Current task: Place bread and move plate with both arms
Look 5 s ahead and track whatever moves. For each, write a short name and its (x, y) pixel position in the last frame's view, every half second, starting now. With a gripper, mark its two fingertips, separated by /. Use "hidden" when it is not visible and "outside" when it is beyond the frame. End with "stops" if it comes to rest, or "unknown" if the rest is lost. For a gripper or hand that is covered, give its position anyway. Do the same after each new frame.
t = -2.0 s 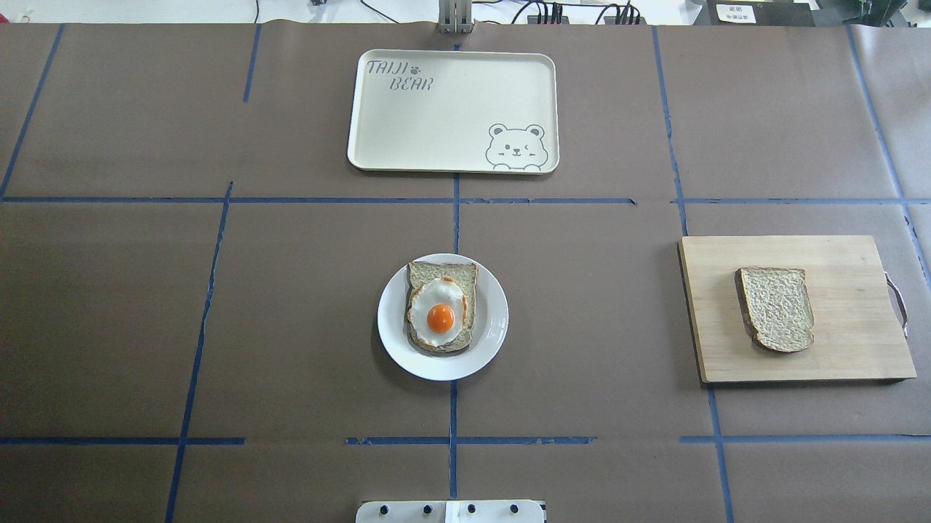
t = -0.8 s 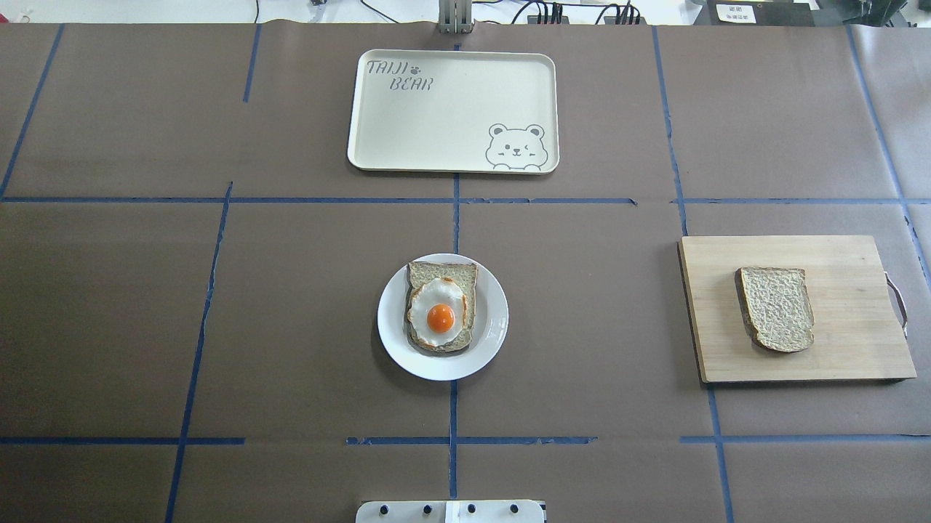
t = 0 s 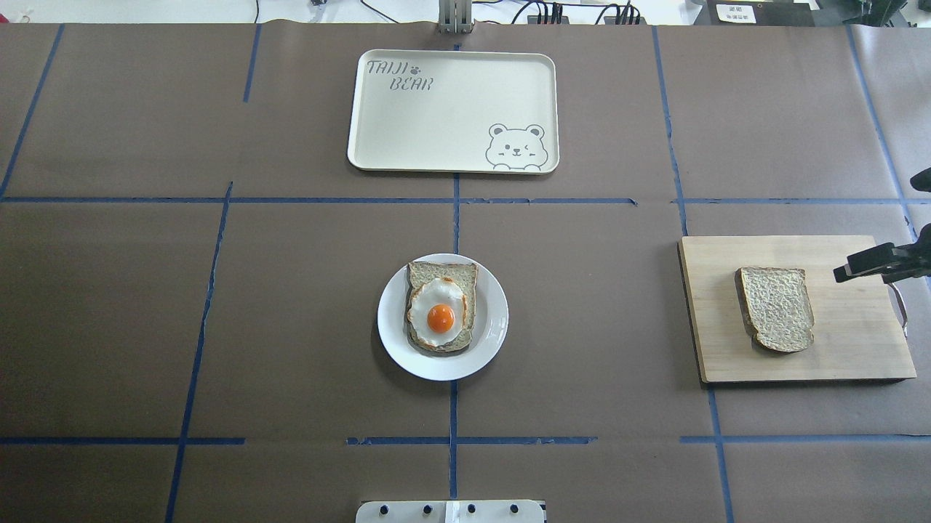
plain bread slice: (775, 308) (775, 308) (775, 308) (774, 307) (777, 305) (771, 304) (761, 303) (752, 302) (684, 268) (564, 246) (456, 273)
robot's right gripper: (837, 277)/(881, 278) (788, 294)/(829, 300) (786, 302)/(821, 308) (787, 307)/(809, 310) (798, 310)/(803, 311) (801, 313)/(805, 313) (803, 315)/(804, 315) (794, 308)/(795, 308) (733, 265)/(734, 266) (593, 236)/(594, 236) (484, 269)/(485, 269)

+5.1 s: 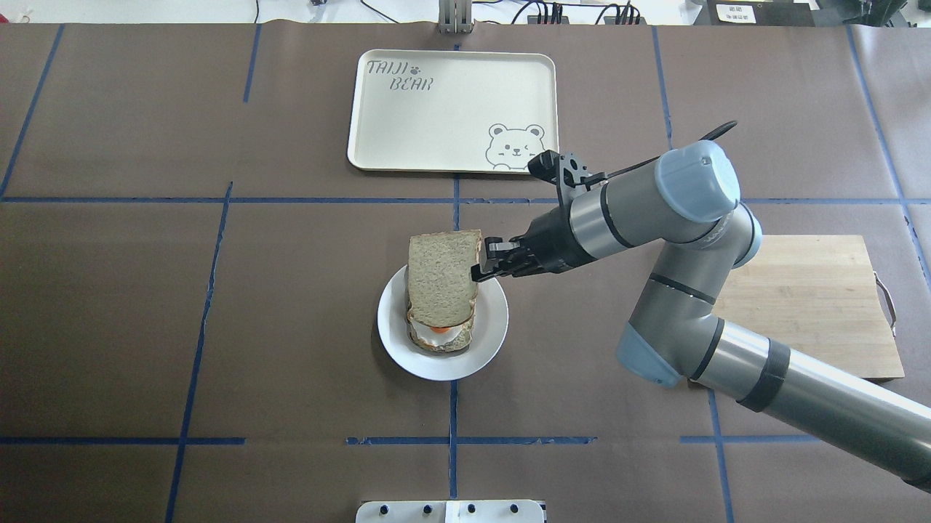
plain bread slice: (444, 278) (432, 302) (434, 305) (437, 305) stops
robot's left gripper: outside outside outside outside outside outside outside outside outside/(1, 227) (118, 258)/(165, 238) (273, 285)/(316, 258)
robot's right gripper: (477, 274)/(479, 274) (458, 302)/(459, 302) (463, 304)/(464, 304) (469, 304)/(470, 304) (470, 303)/(471, 303) (473, 307)/(474, 307) (469, 306)/(478, 307) (468, 282)/(508, 287) (543, 234)/(587, 246) (637, 214)/(684, 221) (698, 215)/(746, 217)

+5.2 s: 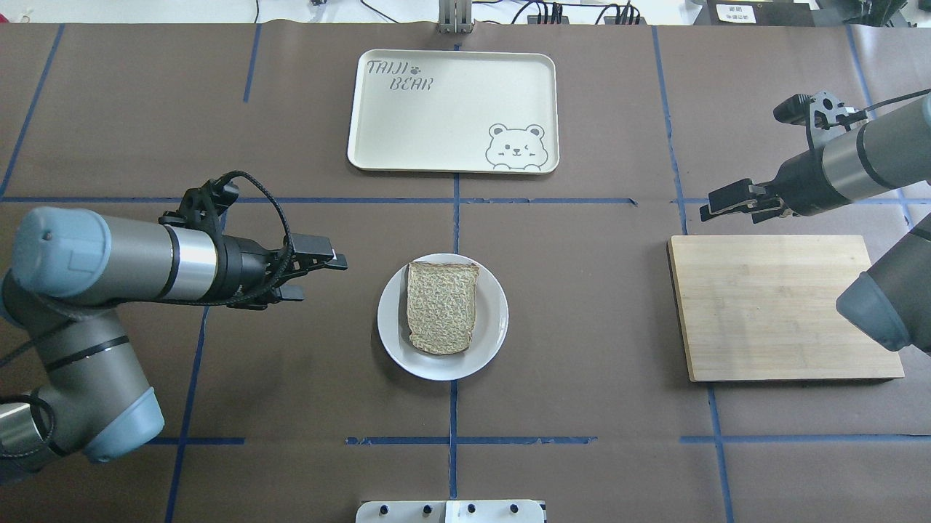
plain bread slice: (442, 307) (442, 307) (442, 307) (442, 307) (442, 307) (443, 307) (444, 307) (444, 303) (449, 279) (453, 230) (448, 144)
white round plate: (442, 317) (442, 317) (442, 317) (442, 317) (442, 317) (443, 317) (445, 317) (446, 315) (452, 291) (456, 243) (451, 159)
bread slice with fried egg: (441, 308) (441, 308) (441, 308) (441, 308) (441, 308) (441, 308) (442, 308) (442, 306) (448, 282) (451, 234) (445, 150)
robot's left gripper: (306, 291)/(344, 262) (342, 298)/(366, 268) (358, 310)/(378, 283) (376, 322)/(390, 304) (387, 322)/(398, 309) (390, 321)/(400, 310) (396, 323)/(404, 315) (400, 324)/(403, 321) (412, 316)/(413, 315) (411, 257)/(412, 256) (412, 175)/(413, 174)
robot's right gripper: (703, 216)/(750, 217) (709, 219)/(756, 220) (710, 220)/(757, 221) (710, 221)/(757, 221) (710, 221)/(757, 222) (710, 221)/(757, 222) (713, 220)/(760, 221) (717, 217)/(763, 219) (720, 215)/(766, 217) (734, 216)/(781, 218) (757, 223)/(804, 225)

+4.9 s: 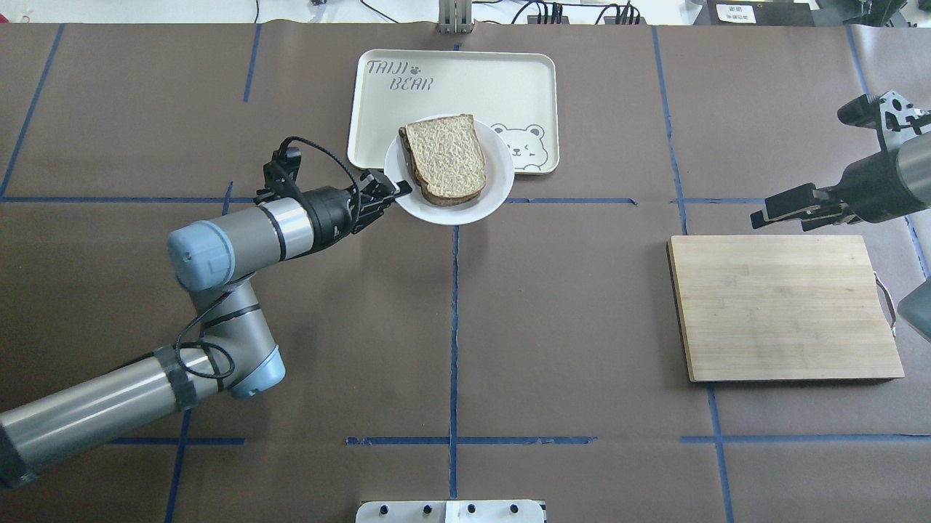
plain bread slice: (445, 155) (451, 126) (453, 112) stops
white round plate: (449, 170) (455, 139) (457, 124) stops
bread slice with fried egg: (444, 161) (449, 131) (452, 118) stops
robot's left gripper: (409, 188)/(409, 186) (428, 141)/(428, 139) (426, 143)/(427, 141) (422, 145)/(423, 142) (413, 146)/(421, 131) (385, 151)/(399, 125) (294, 128)/(312, 101) (127, 86)/(151, 67) outside/(18, 76) outside outside
robot's right gripper: (753, 222)/(800, 224) (770, 227)/(817, 229) (773, 229)/(820, 231) (773, 230)/(820, 232) (772, 229)/(819, 231) (776, 225)/(823, 227) (805, 212)/(853, 213) (872, 200)/(925, 194) (900, 199)/outside outside outside

